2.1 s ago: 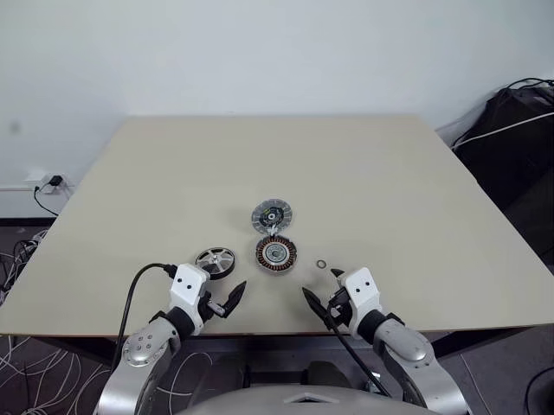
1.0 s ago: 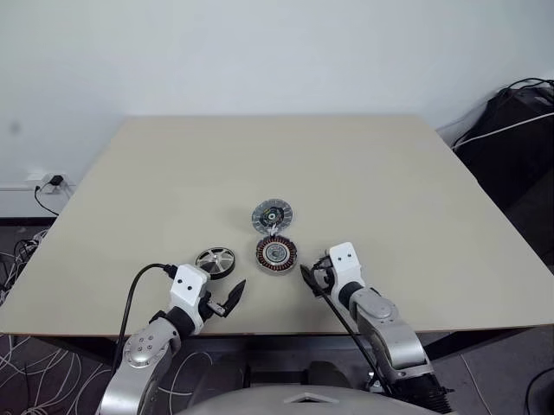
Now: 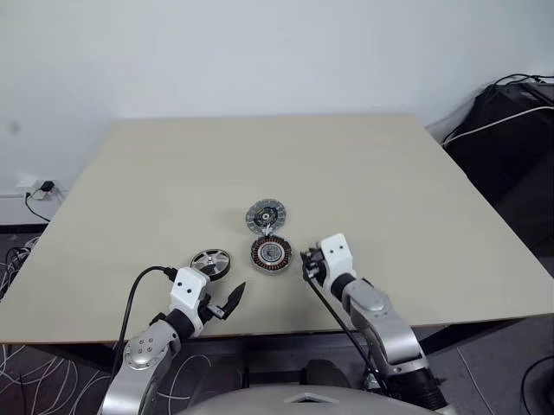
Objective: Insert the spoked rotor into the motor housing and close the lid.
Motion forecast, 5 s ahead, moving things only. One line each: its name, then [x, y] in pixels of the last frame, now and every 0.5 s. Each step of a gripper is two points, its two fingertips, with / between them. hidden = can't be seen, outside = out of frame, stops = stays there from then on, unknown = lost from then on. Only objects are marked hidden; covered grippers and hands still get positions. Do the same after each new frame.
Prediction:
small metal ring: [312, 255] [274, 252] [271, 252] [273, 252] hidden hidden [274, 252] stops
spoked rotor: [213, 264] [213, 264] [213, 264] [213, 264] [213, 264] [213, 264] [213, 264] [213, 264] [213, 264] [208, 257] [202, 245]
left gripper: [211, 265]/[246, 282] [214, 261]/[247, 278] [214, 261]/[246, 278] [214, 261]/[246, 278] [214, 260]/[246, 276] [214, 260]/[246, 277] [190, 262]/[223, 267] [195, 261]/[212, 258] [208, 262]/[213, 259] [208, 251]/[212, 249] [216, 235]/[220, 233]
right gripper: [306, 255]/[312, 251] [272, 252]/[276, 248] [267, 254]/[273, 250] [266, 247]/[278, 238] [264, 250]/[275, 240] [259, 256]/[268, 246] [275, 252]/[281, 246] [292, 248]/[296, 245] [296, 247]/[300, 245] stops

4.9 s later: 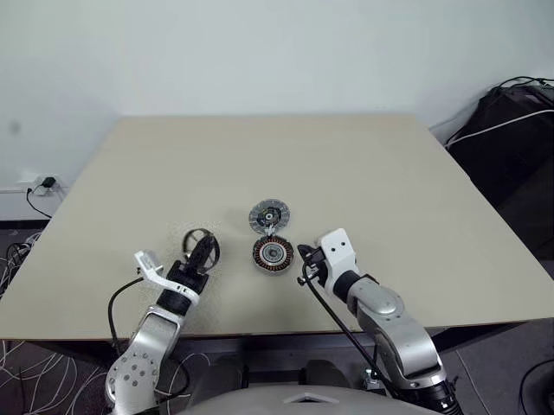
spoked rotor: [201, 249] [204, 227] [197, 227] [199, 227] [198, 227] [203, 223] [203, 221] [203, 218] [217, 205] [287, 217] [275, 244]
left gripper: [208, 236]/[212, 233] [249, 231]/[254, 229] [203, 248]/[218, 244] [194, 243]/[212, 232] [201, 224]/[206, 222] [197, 224]/[201, 222] [198, 220]/[203, 218] [199, 218]/[204, 217] [213, 208]/[218, 207] [281, 223]/[285, 222] [270, 245]/[273, 247]
right gripper: [297, 247]/[300, 245] [306, 247]/[310, 245] [306, 248]/[310, 246] [302, 247]/[306, 245] [304, 249]/[307, 246] [306, 248]/[309, 246] [308, 249]/[311, 246] [309, 249]/[312, 247] [310, 250]/[313, 248] stops

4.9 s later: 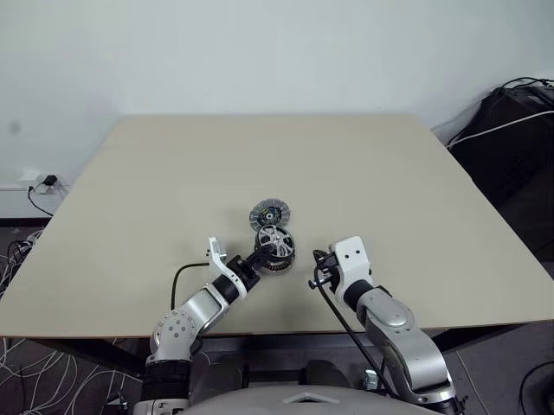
round grey motor lid: [269, 216] [269, 216] [269, 216] [269, 216] [269, 216] [269, 216] [269, 216] [269, 216] [269, 216] [269, 216] [280, 216]
left gripper: [269, 245]/[273, 246] [271, 245]/[274, 247] [268, 240]/[275, 243] [250, 237]/[259, 237] [226, 248]/[241, 248] [238, 270]/[242, 271] [245, 272]/[248, 273] [249, 273]/[252, 275] [250, 275]/[254, 277] stops
right gripper: [313, 252]/[316, 250] [313, 251]/[316, 249] [312, 250]/[316, 249] [310, 249]/[313, 247] [295, 249]/[298, 246] [271, 253]/[274, 249] [273, 258]/[276, 255] [279, 270]/[281, 264] [278, 272]/[282, 262] [278, 274]/[282, 259] [278, 273]/[285, 249]

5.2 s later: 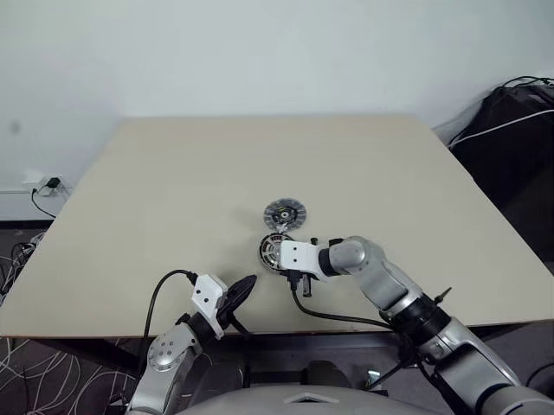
spoked rotor: [279, 252] [290, 262] [282, 261] [277, 262] [272, 263] [273, 263] [275, 262] [280, 263] [278, 266] [271, 268] [268, 269]
motor housing with copper coils: [278, 254] [288, 265] [281, 264] [277, 265] [273, 265] [273, 265] [275, 265] [279, 265] [277, 269] [270, 270] [268, 271]
round grey motor lid: [285, 215] [313, 229] [309, 233] [305, 236] [301, 239] [302, 239] [307, 243] [316, 249] [319, 256] [310, 257] [304, 257]
right gripper: [279, 273]/[286, 246] [285, 280]/[300, 251] [279, 279]/[294, 250] [277, 281]/[291, 252] [274, 282]/[288, 253] [272, 294]/[288, 266] [276, 291]/[290, 263] [278, 286]/[292, 257] [274, 287]/[288, 257] [261, 282]/[275, 257] [255, 248]/[263, 236]

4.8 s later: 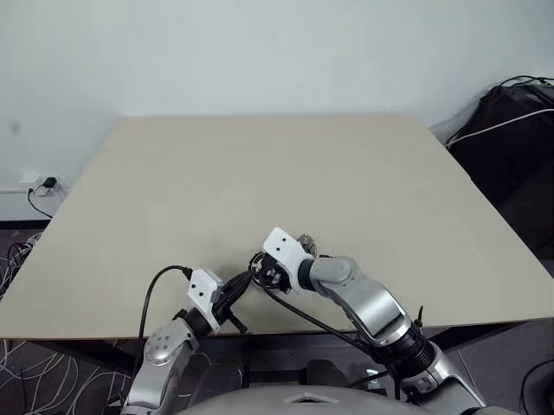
round grey motor lid: [305, 256] [302, 258] [302, 258] [302, 258] [288, 259] [276, 265] [267, 271] stops
left gripper: [248, 271]/[252, 274] [260, 283]/[263, 285] [255, 289]/[259, 292] [247, 295]/[250, 297] [242, 296]/[246, 298] [240, 297]/[244, 298] [239, 297]/[242, 298] [241, 293]/[245, 295] stops
right gripper: [255, 275]/[265, 256] [255, 208]/[260, 205] [323, 257]/[328, 251] [315, 247]/[318, 243] [281, 245]/[285, 241] [265, 250]/[269, 246] [257, 254]/[261, 251] [260, 271]/[273, 253] [258, 284]/[274, 254] [256, 281]/[272, 254] [257, 276]/[272, 252]

